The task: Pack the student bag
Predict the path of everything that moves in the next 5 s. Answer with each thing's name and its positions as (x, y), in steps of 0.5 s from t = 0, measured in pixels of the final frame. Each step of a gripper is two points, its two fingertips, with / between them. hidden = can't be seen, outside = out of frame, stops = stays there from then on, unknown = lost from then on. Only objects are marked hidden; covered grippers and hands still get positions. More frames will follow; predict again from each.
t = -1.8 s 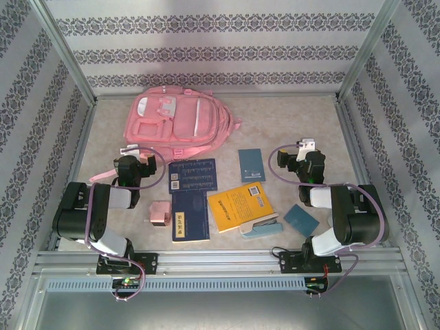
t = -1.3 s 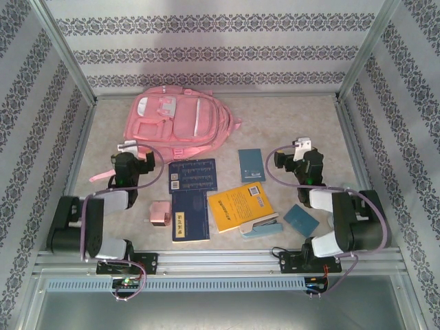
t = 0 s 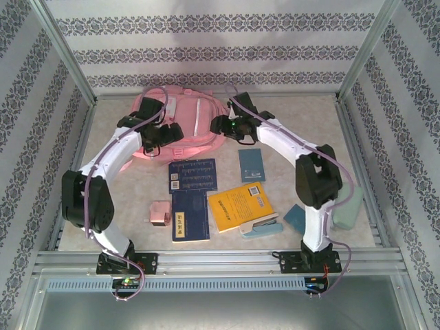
pink backpack: (179, 124) (177, 124) (177, 124) (180, 124) (181, 124) (188, 123) (195, 122) (195, 122) (191, 123) (186, 124) (185, 124)
robot's left gripper: (158, 145)/(178, 137) (156, 161)/(175, 151) (163, 156)/(180, 148) (170, 137)/(190, 137) (172, 126)/(190, 124) (179, 129)/(194, 125) (192, 127)/(195, 125) (191, 127)/(196, 125) (193, 123)/(201, 119) (207, 119)/(216, 115) (204, 124)/(213, 120)
robot's right gripper: (214, 128)/(226, 132) (214, 128)/(221, 132) (212, 129)/(212, 130) (213, 112)/(220, 115) (209, 117)/(217, 121) (203, 122)/(211, 126) (208, 124)/(212, 127) (226, 110)/(232, 114) (221, 115)/(228, 119) (218, 119)/(224, 123) (217, 119)/(223, 123)

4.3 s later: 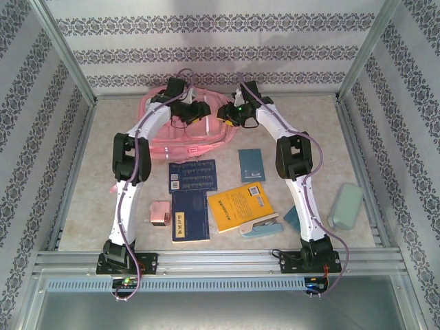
pink backpack: (186, 124) (185, 124) (184, 124) (185, 124) (187, 123) (189, 122) (192, 120) (196, 119) (201, 123) (204, 126) (205, 127)
robot's left gripper: (200, 119)/(209, 115) (208, 119)/(216, 115) (203, 127)/(211, 123) (210, 125)/(210, 124) (209, 105)/(209, 105) (208, 103)/(208, 102) (207, 100)/(207, 99) (206, 90)/(207, 90) (215, 101)/(215, 101) (219, 105)/(219, 104) (221, 107)/(221, 107)
robot's right gripper: (218, 118)/(224, 122) (218, 119)/(224, 123) (216, 121)/(221, 124) (215, 122)/(219, 124) (222, 117)/(228, 120) (207, 147)/(216, 143) (206, 153)/(214, 149) (208, 159)/(216, 154) (209, 168)/(218, 162) (216, 167)/(219, 164) (217, 164)/(222, 160)

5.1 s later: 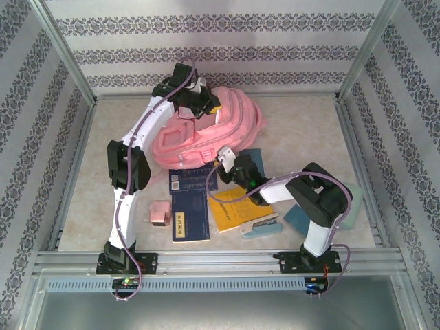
pink backpack: (206, 127) (206, 127) (206, 127) (201, 126) (199, 129) (202, 131) (202, 130) (202, 130) (205, 130) (200, 125) (191, 121)
robot's left gripper: (221, 107)/(221, 107) (220, 108)/(221, 108) (219, 110)/(219, 110) (215, 109)/(215, 109) (215, 107)/(215, 107) (217, 110)/(217, 110) (219, 110)/(219, 110) (217, 110)/(218, 110) (225, 107)/(231, 107) (192, 116)/(205, 112) (179, 155)/(187, 140)
robot's right gripper: (217, 162)/(221, 159) (222, 159)/(222, 159) (237, 152)/(237, 152) (248, 132)/(249, 132) (243, 142)/(243, 142) (241, 159)/(249, 153) (238, 153)/(245, 147) (244, 147)/(244, 146) (244, 148)/(244, 148) (210, 145)/(210, 145) (196, 151)/(197, 151)

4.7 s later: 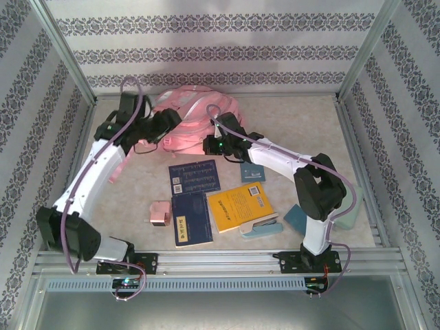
pink backpack: (195, 121) (188, 122) (181, 122) (185, 122) (198, 122) (207, 123) (197, 124) (196, 124) (195, 123) stops
robot's left gripper: (170, 131)/(181, 121) (182, 153)/(187, 139) (179, 145)/(179, 145) (173, 142)/(174, 142) (177, 132)/(177, 132) (183, 135)/(192, 127) (185, 147)/(195, 135) (191, 162)/(200, 149) (196, 152)/(196, 152) (190, 148)/(190, 148) (187, 139)/(187, 139)
robot's right gripper: (205, 146)/(205, 146) (195, 151)/(195, 151) (201, 156)/(202, 156) (218, 144)/(218, 144) (229, 141)/(230, 141) (230, 150)/(231, 150) (209, 157)/(209, 157) (207, 155)/(207, 155) (208, 156)/(209, 156) (218, 152)/(218, 152) (221, 142)/(221, 142)

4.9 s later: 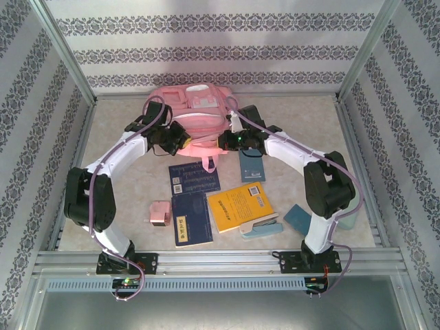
pink backpack: (194, 120) (194, 121) (193, 121) (193, 122) (192, 121) (199, 125) (204, 129) stops
robot's left gripper: (188, 141)/(188, 140) (186, 139)/(186, 139) (179, 141)/(179, 140) (173, 139)/(173, 139) (179, 139)/(179, 139) (212, 148)/(217, 144) (208, 125)/(221, 124) (204, 125)/(222, 130) (205, 133)/(218, 133) (214, 138)/(217, 137) (212, 123)/(212, 123)
robot's right gripper: (221, 143)/(221, 143) (222, 140)/(223, 140) (224, 143)/(225, 142) (237, 131)/(241, 130) (239, 111)/(247, 111) (255, 108)/(263, 111) (250, 135)/(258, 138) (242, 135)/(250, 138) (240, 139)/(248, 142) (239, 144)/(247, 146) (241, 141)/(253, 144)

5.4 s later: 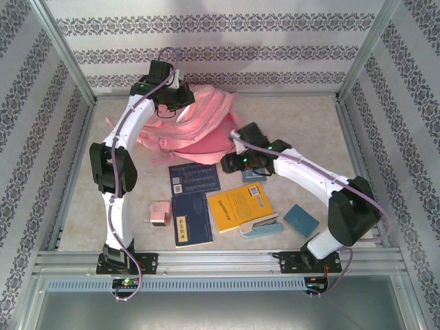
pink backpack: (189, 126) (183, 126) (177, 126) (178, 126) (178, 126) (177, 124) (178, 123) (183, 125) (179, 123) (184, 122) (179, 131)
pink pencil sharpener: (160, 213) (160, 213) (160, 213) (159, 213) (160, 206) (180, 174) (217, 133) hidden hidden hidden hidden
robot's left gripper: (193, 100)/(193, 100) (182, 100)/(182, 100) (179, 105)/(180, 105) (181, 109)/(182, 108) (181, 107)/(181, 107) (176, 95)/(177, 95) (180, 92)/(181, 92) (188, 92)/(188, 92) (179, 91)/(180, 90) (177, 91)/(177, 91) (180, 106)/(180, 106)
robot's right gripper: (225, 165)/(239, 162) (175, 217)/(183, 195) (163, 222)/(165, 199) (159, 224)/(162, 201) (161, 220)/(163, 202) (184, 177)/(194, 159) (215, 141)/(229, 129) (189, 124)/(203, 112) (177, 124)/(195, 109) (220, 106)/(241, 105) (241, 161)/(265, 162)

